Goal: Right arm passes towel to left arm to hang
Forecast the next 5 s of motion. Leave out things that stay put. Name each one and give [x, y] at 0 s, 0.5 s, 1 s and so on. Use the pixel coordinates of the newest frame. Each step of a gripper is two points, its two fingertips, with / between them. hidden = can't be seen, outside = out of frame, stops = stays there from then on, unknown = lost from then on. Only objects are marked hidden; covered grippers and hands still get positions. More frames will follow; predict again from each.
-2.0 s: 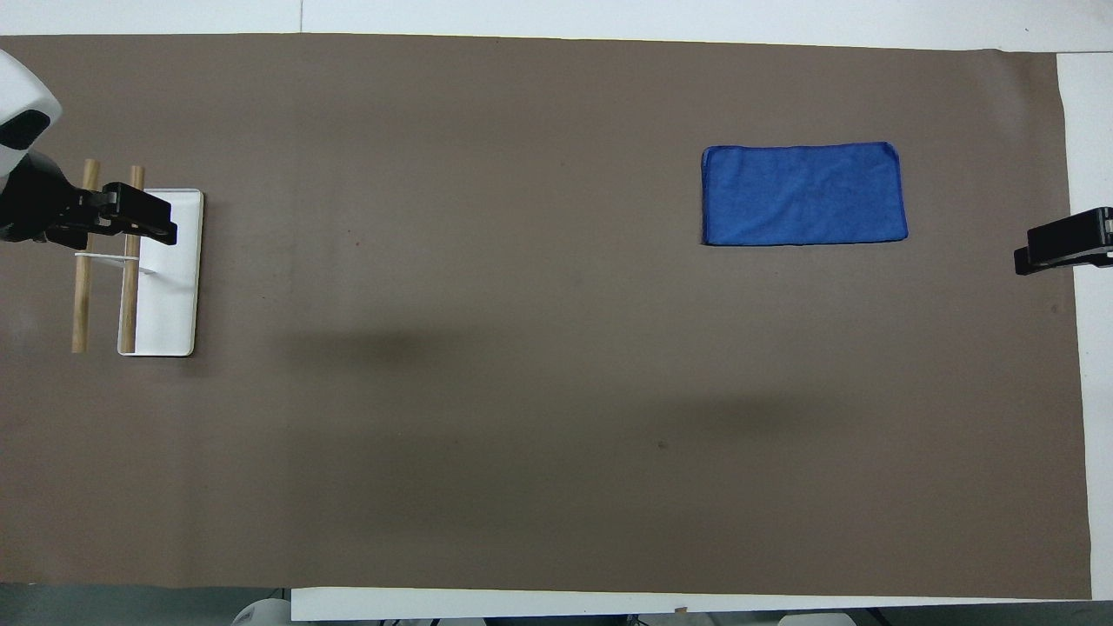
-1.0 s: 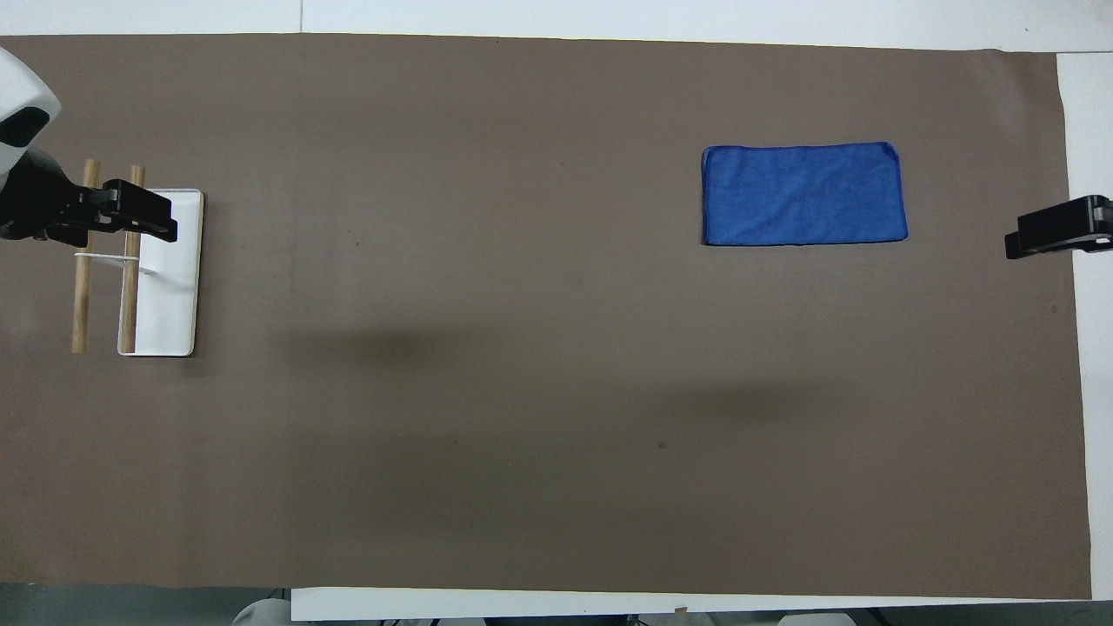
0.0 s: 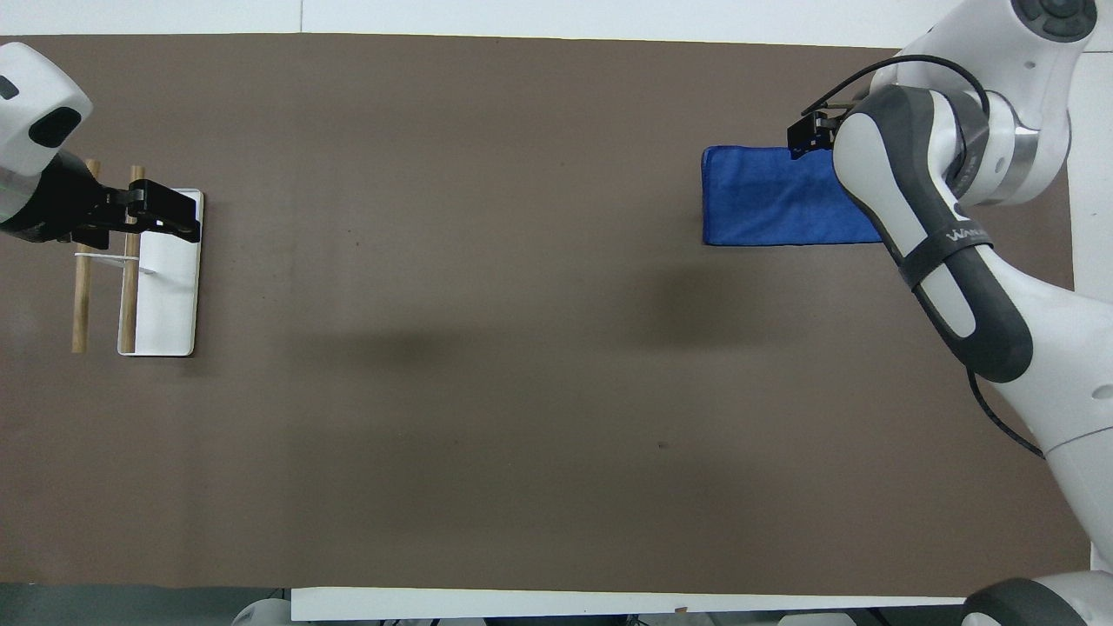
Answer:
blue towel: [803, 195] [803, 195] [803, 194] [790, 195] [737, 205] [641, 190] [526, 167] [476, 200] [475, 218] stops
robot's left gripper: [191, 233]/[106, 241] [192, 238]/[108, 245] [193, 238]/[108, 245] [193, 238]/[108, 245] [193, 238]/[108, 245] [220, 229]/[142, 256] [299, 187]/[249, 257] [352, 141]/[317, 219] [409, 127]/[381, 205] [454, 159]/[435, 213] [449, 187]/[448, 189]
robot's right gripper: [853, 156]/[792, 157] [835, 183]/[781, 186] [823, 190]/[786, 193] [806, 193]/[802, 193] [770, 192]/[769, 192] [669, 156]/[668, 154] [553, 136]/[552, 133] [503, 166]/[503, 163] [498, 183]/[497, 180] stops

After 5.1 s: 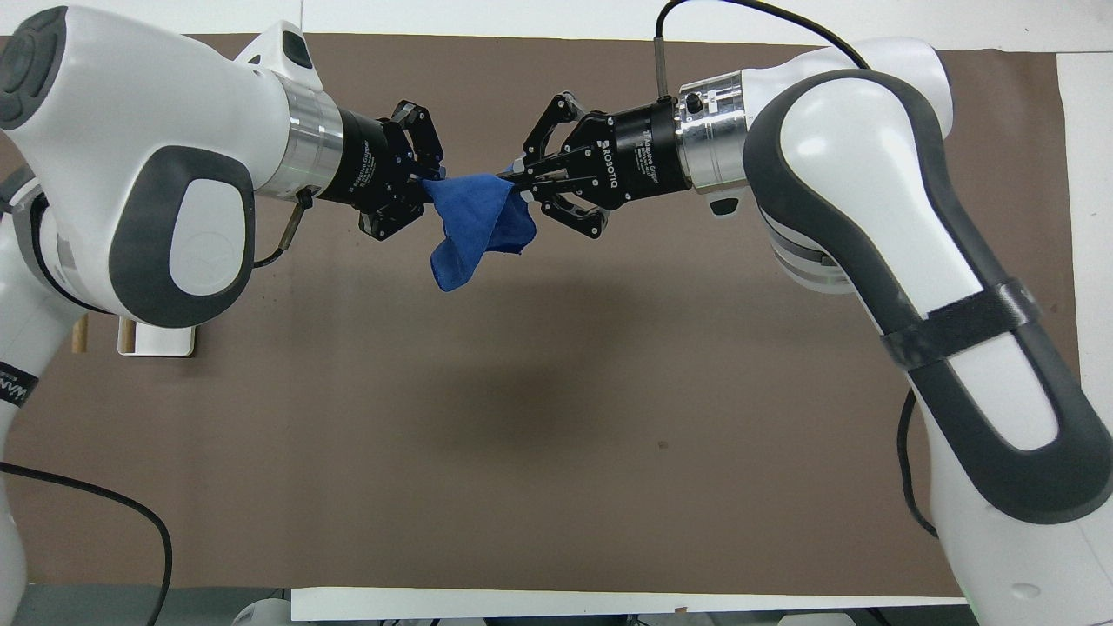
blue towel: [476, 221] [483, 217] [373, 201] [254, 191] [184, 211] [133, 218] [94, 217] [89, 216] [89, 216] [103, 222] [109, 233]
robot's left gripper: [449, 187]/[448, 189] [445, 186]/[444, 188] [347, 179]/[346, 180] [226, 172]/[226, 174] [148, 183]/[148, 185] [47, 206]/[47, 208] outside outside outside [12, 227]/[11, 229] [6, 245]/outside
robot's right gripper: [497, 187]/[496, 185] [516, 209]/[501, 172] [676, 196]/[614, 157] [932, 162]/[847, 155] outside/[1048, 193] outside/[1063, 252] outside/[1045, 264] stops

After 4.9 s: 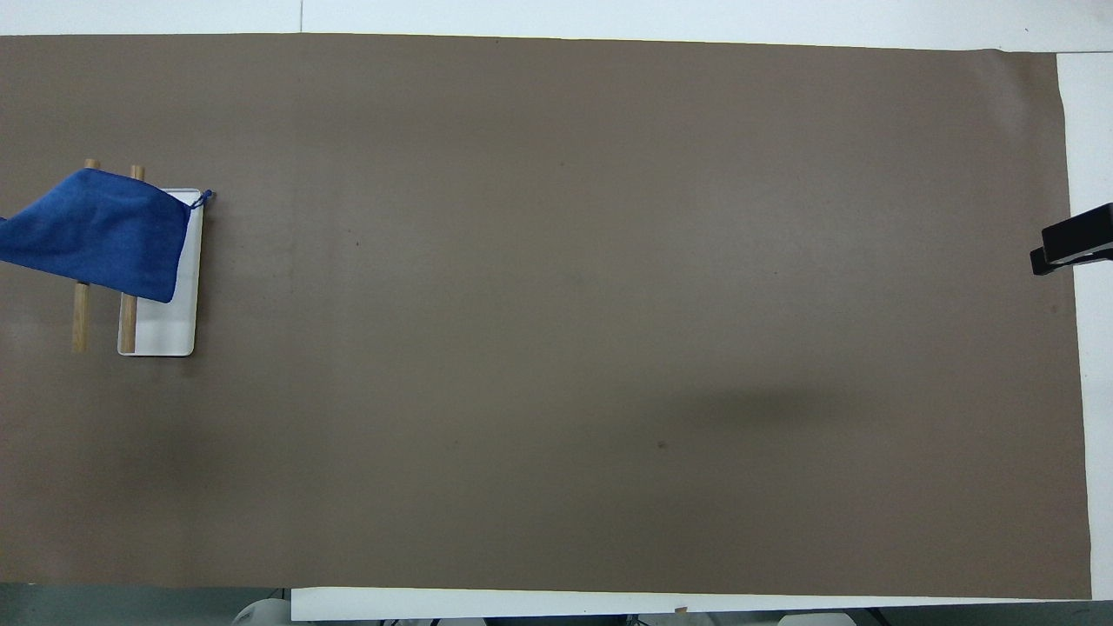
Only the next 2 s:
blue towel: [101, 233] [130, 233] stops
robot's left gripper: [7, 245]/[6, 247] [5, 228]/outside [52, 191]/outside [106, 200]/[21, 198] [125, 206]/[40, 210]

